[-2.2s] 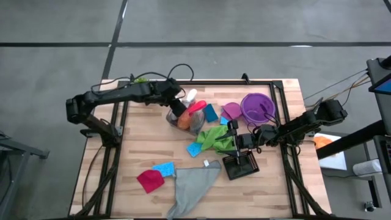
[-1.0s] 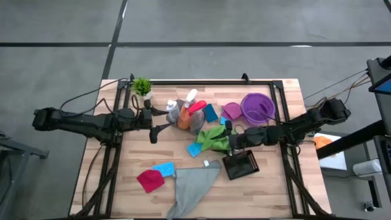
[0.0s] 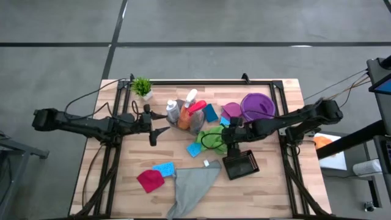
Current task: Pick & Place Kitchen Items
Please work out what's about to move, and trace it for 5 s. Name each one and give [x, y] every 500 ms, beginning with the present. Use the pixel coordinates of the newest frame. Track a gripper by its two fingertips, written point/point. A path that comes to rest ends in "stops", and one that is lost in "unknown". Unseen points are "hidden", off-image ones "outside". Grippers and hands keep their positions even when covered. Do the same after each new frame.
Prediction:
green cloth: [216, 139] [217, 139] [218, 138] [227, 127] [224, 132] [240, 118] [248, 108] [243, 114] [246, 114] stops
light blue sponge: [197, 147] [197, 147] [197, 147] [202, 145] [204, 144] stops
robot's right gripper: [224, 143]/[225, 135] [223, 137]/[223, 136] [221, 132]/[221, 132] [233, 113]/[233, 112] [233, 116]/[233, 116] [249, 104]/[249, 104] [264, 86]/[265, 86] [254, 96]/[254, 96] [256, 103]/[257, 103] [269, 85]/[269, 85] [262, 98]/[262, 98]

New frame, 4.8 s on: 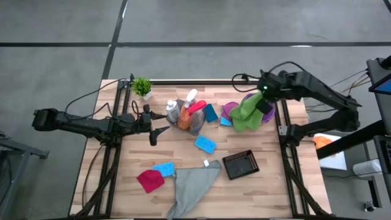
green cloth: [247, 114] [244, 119] stops
robot's right gripper: [265, 94]/[265, 94] [256, 108]/[256, 108] [253, 112]/[253, 112] [252, 109]/[254, 106] [251, 105]/[257, 96] [260, 97]/[268, 88] [243, 125]/[244, 113] [235, 131]/[233, 119] [231, 129]/[229, 118] [232, 126]/[231, 119] [231, 121]/[231, 121]

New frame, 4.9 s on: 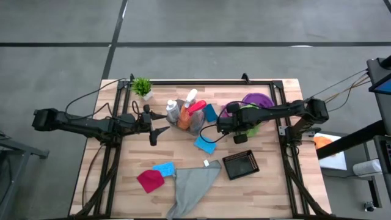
green cloth: [244, 121] [242, 113] [249, 106] [249, 110] stops
robot's right gripper: [233, 123]/[233, 123] [240, 101]/[240, 101] [265, 79]/[265, 79] [266, 94]/[266, 94] [258, 111]/[258, 111] [257, 110]/[257, 110] [254, 110]/[258, 100] [248, 125]/[247, 116] [248, 134]/[245, 125] [247, 130]/[244, 123] [245, 125]/[245, 125]

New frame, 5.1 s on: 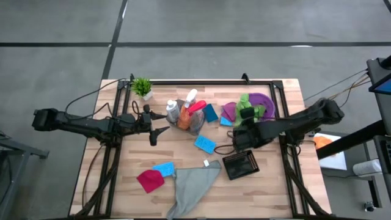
green cloth: [247, 112] [256, 105] [265, 96] [264, 97] [264, 100] [262, 105] [260, 111] stops
robot's right gripper: [243, 121]/[243, 121] [264, 87]/[264, 87] [278, 71]/[278, 71] [273, 74]/[273, 73] [276, 80]/[277, 80] [272, 89]/[272, 88] [265, 105]/[265, 105] [258, 109]/[258, 109] [254, 110]/[254, 110] [252, 106]/[254, 103] [247, 106]/[253, 96]

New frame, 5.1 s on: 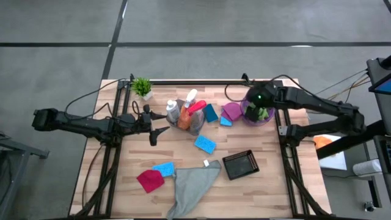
purple cloth: [232, 111] [232, 111] [232, 111] [232, 111] [232, 110] [236, 103] [243, 98] [256, 102] [254, 106] stops
robot's right gripper: [245, 107]/[250, 97] [236, 124]/[237, 112] [233, 125]/[233, 115] [233, 123]/[232, 113] [232, 118]/[232, 118] [232, 112]/[232, 112] [249, 98]/[249, 98] [261, 107]/[261, 107] [260, 113]/[260, 112] [258, 110]/[259, 109] [256, 112]/[262, 102]

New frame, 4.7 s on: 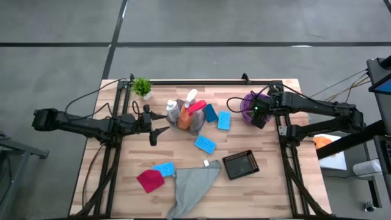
gray cloth: [192, 186] [192, 186] [192, 186] [192, 186] [192, 186] [192, 186] [196, 188] [216, 160] [240, 124] [258, 105] [256, 113]
robot's right gripper: [258, 111]/[261, 105] [253, 110]/[259, 100] [228, 142]/[228, 128] [213, 181]/[210, 167] [211, 189]/[208, 176] [207, 188]/[206, 183] [206, 180]/[206, 180] [226, 145]/[226, 145] [251, 113]/[251, 113] [275, 87]/[275, 87] [270, 94]/[270, 94]

